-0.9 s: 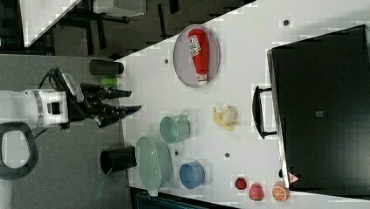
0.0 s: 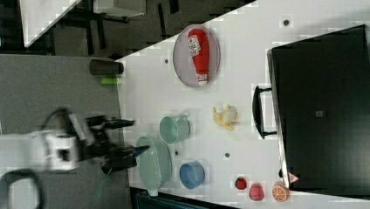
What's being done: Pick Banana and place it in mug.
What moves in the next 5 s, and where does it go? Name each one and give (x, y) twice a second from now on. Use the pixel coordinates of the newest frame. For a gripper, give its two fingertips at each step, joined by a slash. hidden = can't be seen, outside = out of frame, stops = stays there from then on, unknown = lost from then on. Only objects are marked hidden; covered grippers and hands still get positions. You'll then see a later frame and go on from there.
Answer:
yellow peeled toy banana: (225, 117) (225, 117) (225, 117) (227, 119) (214, 120) (192, 120) (174, 125) (156, 132) (139, 139) (148, 138) (161, 136)
black robot gripper: (134, 122)/(149, 147) (170, 125)/(182, 140) (205, 127)/(216, 133) (226, 126)/(235, 128) (216, 125)/(223, 127) (195, 124)/(200, 126) (176, 129)/(181, 131) (159, 136)/(163, 138) (142, 143)/(146, 144) (146, 141)/(152, 145) (154, 137)/(164, 144)

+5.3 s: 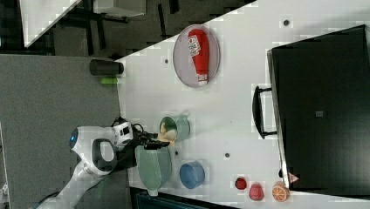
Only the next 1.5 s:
yellow peeled toy banana: (168, 135) (171, 133) (173, 131) (175, 130)
black robot gripper: (158, 135)/(170, 143) (139, 126)/(151, 143) (120, 117)/(133, 142) (109, 111)/(123, 142)

